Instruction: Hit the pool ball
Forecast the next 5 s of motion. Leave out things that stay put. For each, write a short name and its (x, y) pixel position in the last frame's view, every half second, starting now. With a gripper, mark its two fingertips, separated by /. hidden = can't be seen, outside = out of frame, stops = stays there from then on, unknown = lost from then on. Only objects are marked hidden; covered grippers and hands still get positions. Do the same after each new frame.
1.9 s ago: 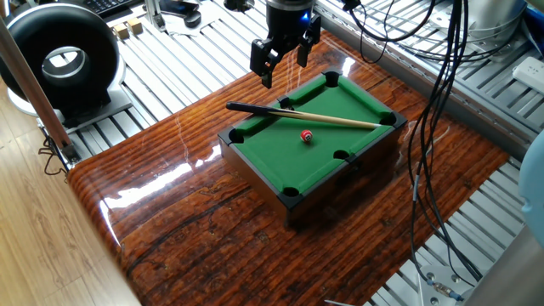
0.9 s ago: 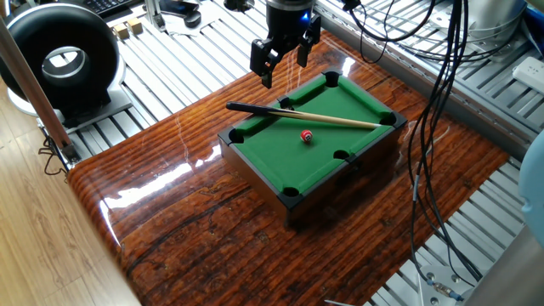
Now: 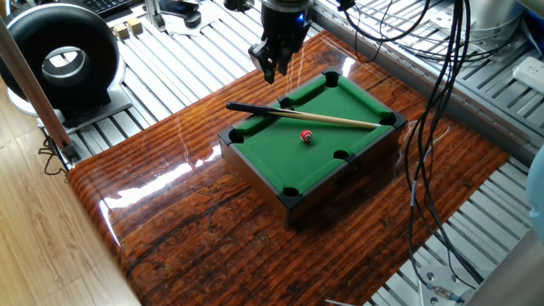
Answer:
gripper: (269, 81)/(280, 73) (272, 79)/(275, 77) (283, 83)/(286, 81) (280, 87)/(281, 84) (280, 83)/(281, 80) (277, 82)/(278, 79) (272, 86)/(273, 83) (271, 88)/(272, 85) (280, 89)/(280, 86) (286, 92)/(287, 89) (281, 98)/(283, 90)

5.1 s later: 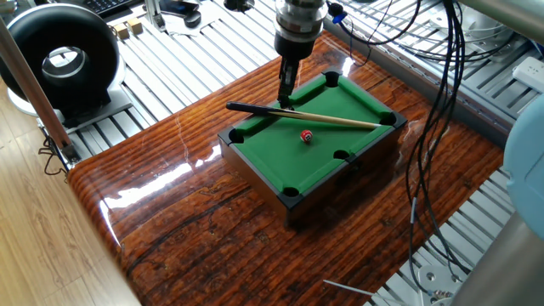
wooden pool cue with black handle: (301, 116) (301, 116) (301, 116) (301, 116) (301, 116) (301, 115) (302, 114) (303, 107) (296, 92) (283, 101) (281, 109)
gripper: (281, 100)/(283, 89) (277, 108)/(279, 96) (275, 113)/(278, 99) (271, 115)/(274, 101) (266, 116)/(269, 102) (266, 115)/(269, 104) (268, 113)/(269, 107) (270, 103)/(271, 100) (262, 92)/(262, 89) (244, 106)/(244, 103) (243, 117)/(242, 114)

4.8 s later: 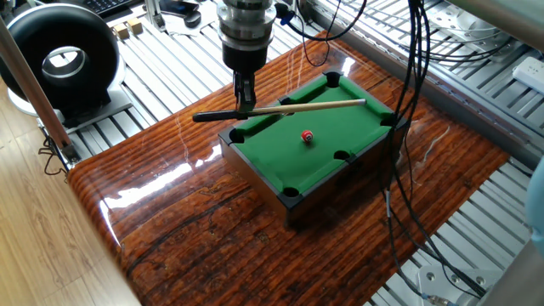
wooden pool cue with black handle: (277, 110) (286, 109) (289, 105) (271, 115) (247, 128) (226, 141) (213, 154) (215, 169) (220, 177) (225, 181) (232, 184)
gripper: (241, 116)/(240, 112) (250, 118)/(249, 115) (255, 115)/(254, 111) (239, 123)/(238, 119) (206, 151)/(204, 148) (199, 165)/(195, 162) (194, 181)/(190, 179) (199, 197)/(195, 195) (202, 201)/(198, 199) (203, 206)/(199, 204) (221, 204)/(217, 202)

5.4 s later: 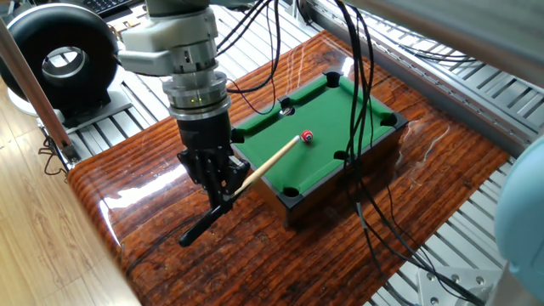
wooden pool cue with black handle: (241, 188) (242, 191) (244, 192) (247, 189) (251, 182) (256, 178) (259, 182) (264, 173) (268, 161) (267, 156) (265, 151)
red pool ball: (307, 136) (307, 136) (307, 136) (307, 136) (309, 133) (311, 129) (311, 128) (313, 117) (316, 102) (316, 99) (315, 98)
gripper: (225, 208)/(221, 206) (227, 212)/(223, 210) (230, 210)/(226, 209) (233, 207)/(229, 205) (238, 200)/(233, 199) (241, 191)/(236, 190) (245, 198)/(241, 197) (259, 183)/(255, 183) (258, 175)/(254, 175) (263, 172)/(259, 172) (257, 168)/(253, 167)

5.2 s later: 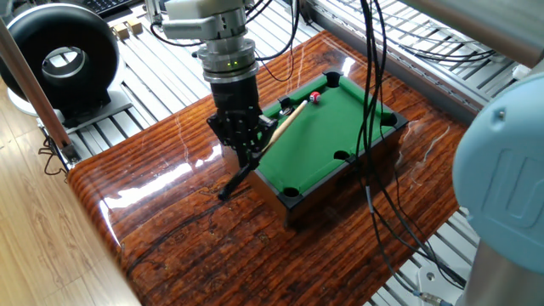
wooden pool cue with black handle: (264, 150) (254, 151) (258, 148) (262, 147) (265, 142) (268, 138) (275, 132) (281, 126) (278, 133) (279, 137) (287, 126)
red pool ball: (314, 98) (314, 98) (314, 98) (314, 98) (315, 97) (316, 95) (320, 92) (324, 89) (324, 89) (326, 88) (332, 85)
gripper: (253, 167)/(249, 166) (236, 167)/(232, 165) (241, 164)/(237, 163) (247, 163)/(244, 161) (250, 158)/(246, 157) (253, 155)/(249, 154) (260, 151)/(256, 150) (269, 144)/(265, 143) (265, 150)/(261, 149) (265, 154)/(261, 153) (277, 143)/(273, 142)

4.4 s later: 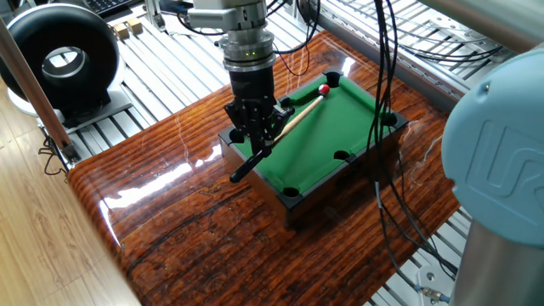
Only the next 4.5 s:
wooden pool cue with black handle: (277, 139) (287, 126) (287, 129) (291, 135) (282, 132) (276, 131) (272, 129) stops
gripper: (264, 154)/(260, 153) (276, 144)/(272, 143) (276, 143)/(272, 142) (271, 152)/(268, 150) (261, 151)/(258, 149) (252, 144)/(245, 140) (256, 143)/(240, 133) (261, 143)/(244, 132) (270, 141)/(249, 126) (265, 141)/(255, 127)

